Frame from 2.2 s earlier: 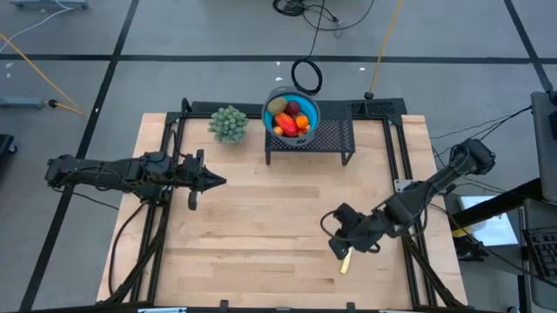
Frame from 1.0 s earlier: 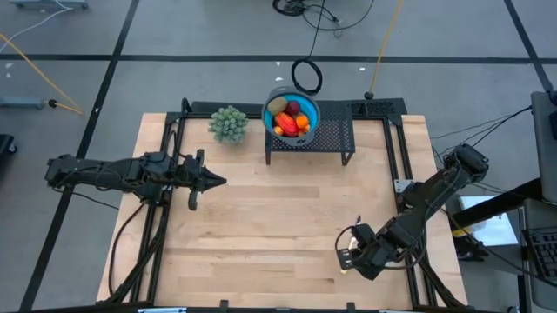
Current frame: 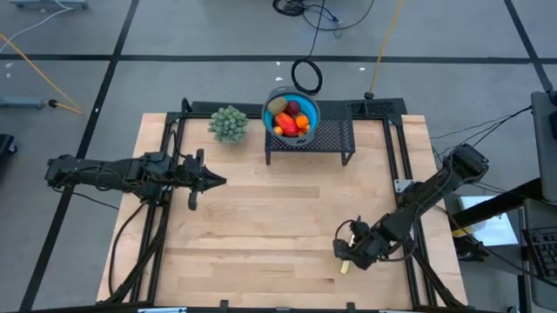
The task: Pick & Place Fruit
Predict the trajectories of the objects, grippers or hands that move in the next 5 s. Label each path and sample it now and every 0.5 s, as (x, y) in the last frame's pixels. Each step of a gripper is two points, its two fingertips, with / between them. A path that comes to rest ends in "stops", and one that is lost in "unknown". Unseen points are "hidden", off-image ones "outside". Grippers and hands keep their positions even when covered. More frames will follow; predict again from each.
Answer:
knife with cream handle: (351, 246) (351, 246) (351, 246) (351, 246) (351, 244) (351, 243) (346, 235) (324, 229) (307, 217) (323, 176) (346, 146)
robot's right gripper: (342, 260)/(355, 262) (344, 255)/(356, 257) (342, 257)/(355, 259) (343, 256)/(354, 258) (348, 255)/(352, 256) (347, 253)/(351, 253) (343, 248)/(346, 248) (320, 243)/(322, 243) (300, 229)/(301, 228) (315, 192)/(316, 191) (339, 163)/(340, 163)

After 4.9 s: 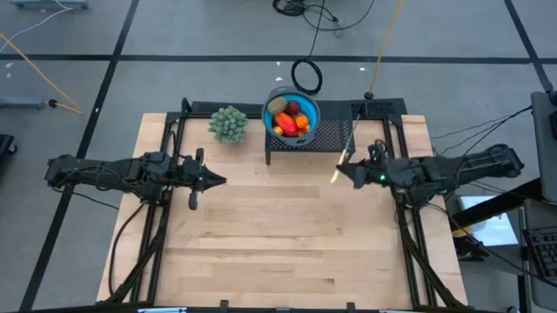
knife with cream handle: (346, 149) (346, 135) (344, 116) (339, 119) (337, 120) (335, 120) (335, 119) (335, 119) (335, 121) stops
robot's right gripper: (337, 166)/(338, 165) (340, 152)/(342, 152) (341, 134)/(343, 134) (339, 136)/(342, 136) (335, 137)/(338, 137) (333, 135)/(336, 135) (334, 134)/(336, 134) (333, 134)/(336, 134) (333, 135)/(336, 135) (334, 140)/(337, 140) (333, 135)/(336, 135)

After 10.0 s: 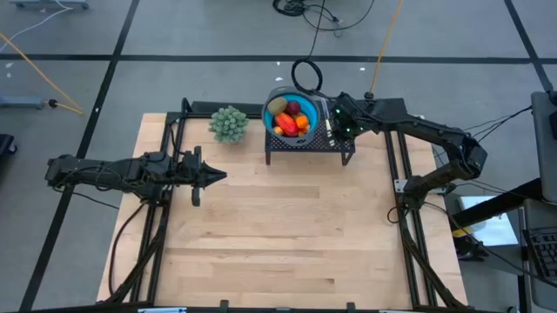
robot's left gripper: (227, 174)/(227, 175) (227, 174)/(227, 175) (227, 174)/(227, 175) (224, 168)/(224, 169) (216, 169)/(216, 170) (217, 169)/(217, 170) (222, 173)/(222, 174) stops
robot's right gripper: (335, 138)/(335, 138) (336, 142)/(336, 142) (337, 138)/(337, 138) (350, 143)/(350, 143) (347, 157)/(347, 157) (368, 157)/(368, 157) (354, 169)/(354, 169) (362, 169)/(362, 169) (350, 172)/(350, 172) stops

